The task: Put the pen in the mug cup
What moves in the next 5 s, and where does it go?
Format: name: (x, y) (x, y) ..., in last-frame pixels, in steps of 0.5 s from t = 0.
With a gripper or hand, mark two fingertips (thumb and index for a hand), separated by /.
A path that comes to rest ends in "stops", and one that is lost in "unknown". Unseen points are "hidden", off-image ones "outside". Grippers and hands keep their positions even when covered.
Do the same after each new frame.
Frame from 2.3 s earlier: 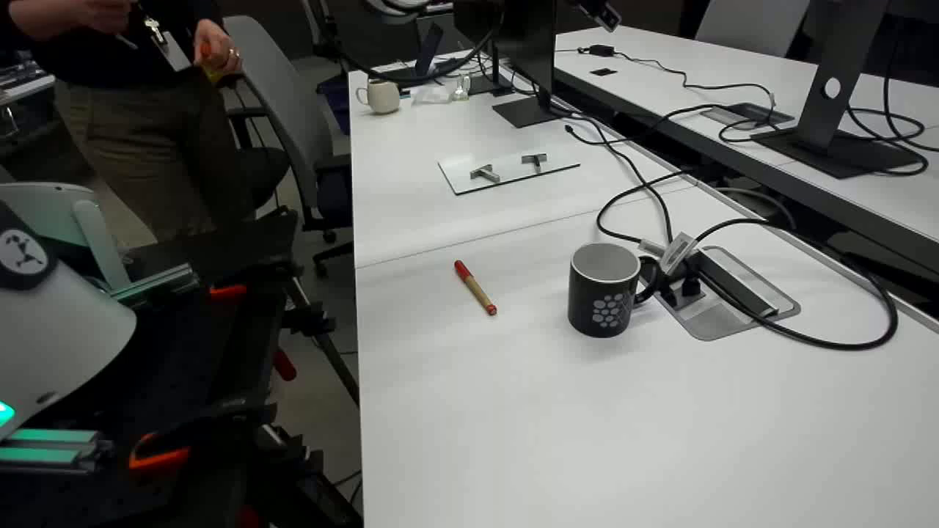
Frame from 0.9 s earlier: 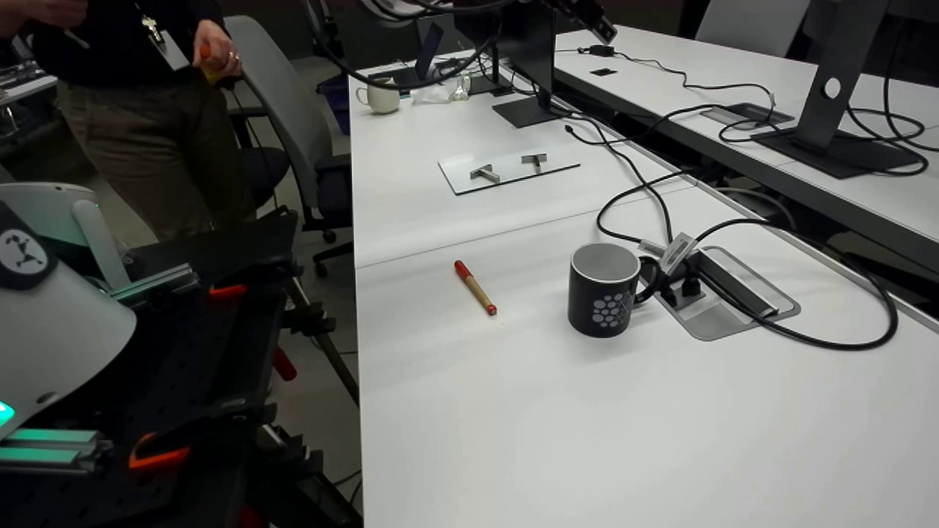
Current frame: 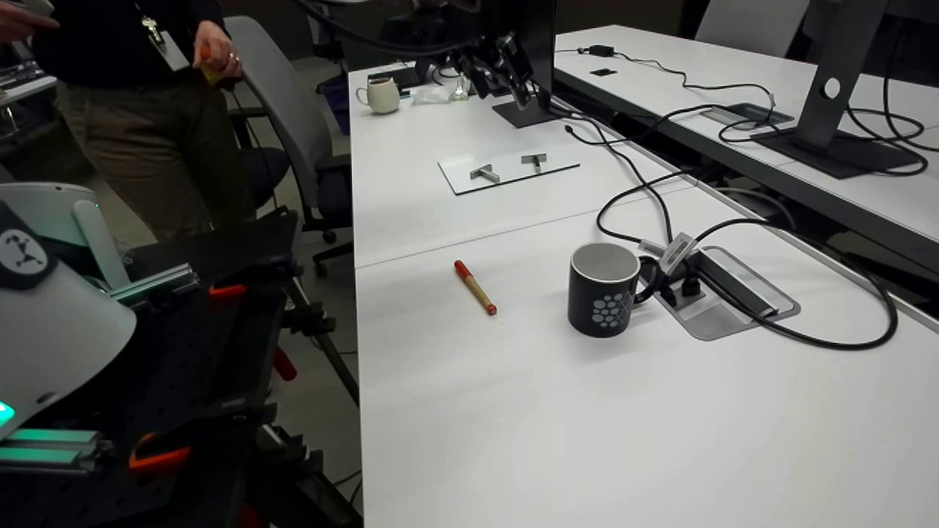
hand on the left: (40, 7)/(59, 25) (61, 3)/(84, 19) (76, 3)/(99, 18) (83, 8)/(106, 25) (101, 13)/(130, 30) (115, 17)/(143, 32) (120, 22)/(148, 35) (122, 25)/(151, 37) (112, 14)/(141, 29) (76, 7)/(108, 19) (90, 19)/(126, 32)
gripper: (526, 104)/(488, 95) (487, 170)/(451, 151) (479, 186)/(442, 164) (458, 201)/(410, 184) (428, 247)/(372, 226) (434, 246)/(377, 228) (454, 243)/(399, 231) (457, 250)/(403, 241) (444, 256)/(389, 251) (448, 256)/(392, 253) (467, 268)/(411, 270)

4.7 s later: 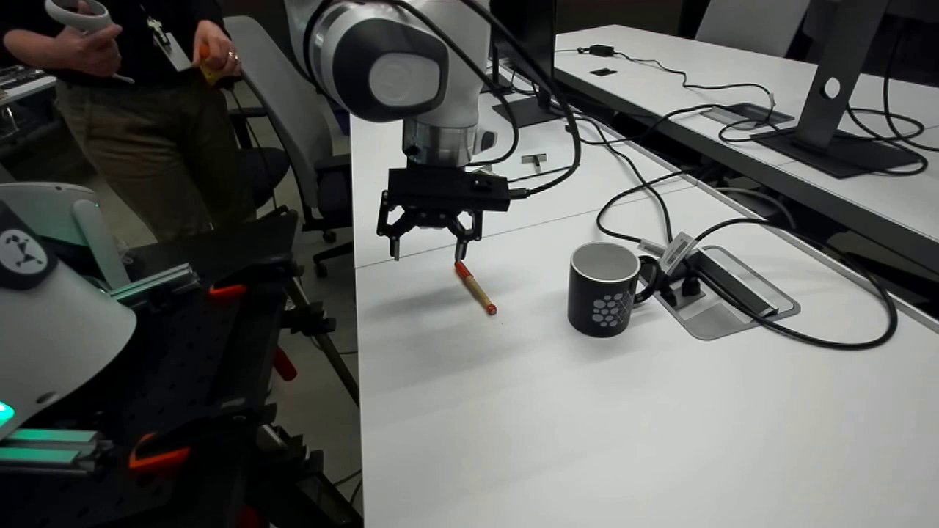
tan pen with red cap: (475, 287) (475, 287) (475, 287) (475, 287) (474, 289) (467, 292) (459, 295) (454, 279) (448, 263) (441, 256) (438, 251)
hand on the left: (85, 13)/(120, 29) (95, 24)/(131, 35) (94, 26)/(131, 38) (92, 31)/(128, 45) (91, 31)/(128, 45) (81, 22)/(118, 38) (63, 1)/(84, 10) (62, 2)/(82, 10) (61, 3)/(80, 10) (45, 3)/(68, 10) (47, 4)/(67, 14)
gripper: (458, 261)/(402, 259) (473, 270)/(419, 275) (484, 266)/(433, 275) (483, 272)/(434, 281) (474, 278)/(449, 283) (470, 278)/(454, 281) (465, 280)/(447, 282) (460, 264)/(441, 265) (467, 254)/(448, 250) (476, 251)/(460, 243) (464, 257)/(452, 247)

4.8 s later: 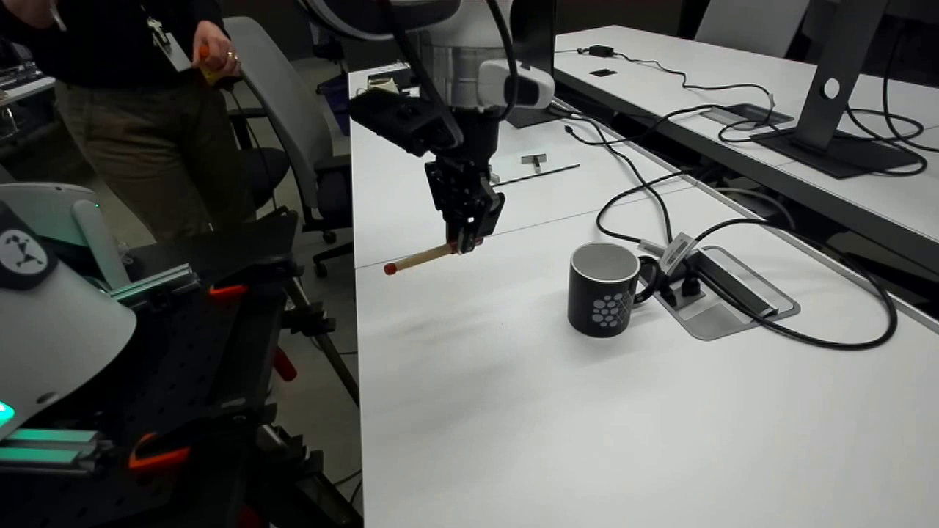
tan pen with red cap: (433, 254) (445, 247) (501, 223) (589, 185) (635, 116) (633, 123) (627, 163) (622, 190) (617, 165) (620, 164) (626, 180)
hand on the left: (35, 1)/(54, 10) (64, 7)/(87, 20) (78, 10)/(103, 26) (84, 15)/(111, 29) (94, 18)/(117, 34) (73, 18)/(94, 32) (73, 21)/(93, 34) (77, 20)/(94, 40) (75, 20)/(93, 44) (63, 18)/(77, 41) (68, 21)/(78, 46)
gripper: (470, 257)/(457, 247) (462, 257)/(451, 246) (537, 221)/(524, 212) (629, 170)/(614, 163) (678, 86)/(665, 81) (657, 106)/(647, 102) (657, 148)/(650, 142) (650, 181)/(646, 174) (639, 153)/(636, 144) (640, 153)/(639, 143) (649, 170)/(649, 160)

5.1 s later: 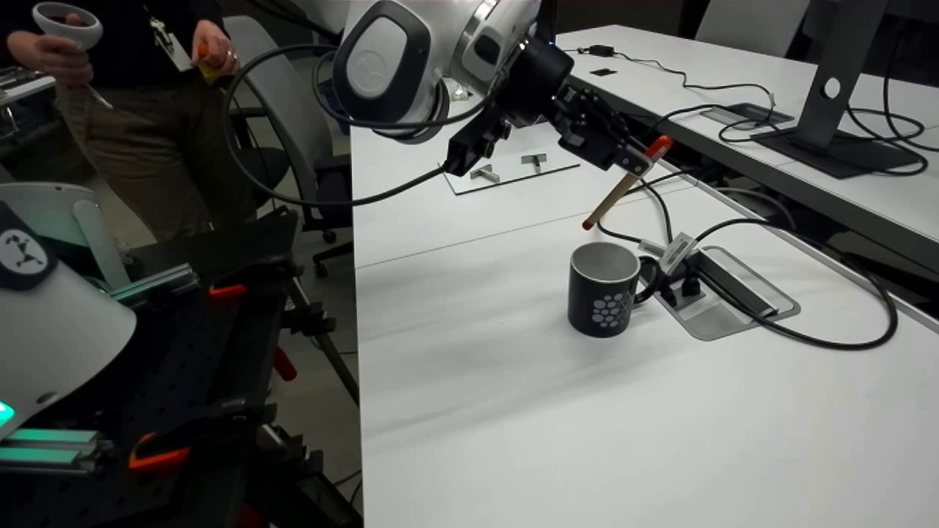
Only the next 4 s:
tan pen with red cap: (627, 182) (618, 263) (605, 280) (597, 280) stops
hand on the left: (69, 22)/(78, 47) (69, 21)/(80, 48) (70, 11)/(90, 30) (62, 5)/(93, 25) (42, 9)/(84, 43) (12, 20)/(49, 56) (24, 15)/(58, 50) (35, 8)/(66, 36) (40, 4)/(69, 28)
gripper: (649, 172)/(649, 162) (647, 178)/(648, 158) (639, 176)/(640, 147) (628, 127)/(611, 115) (604, 58)/(573, 56) (576, 8)/(533, 7) (483, 62)/(443, 49) (477, 77)/(437, 62) unknown

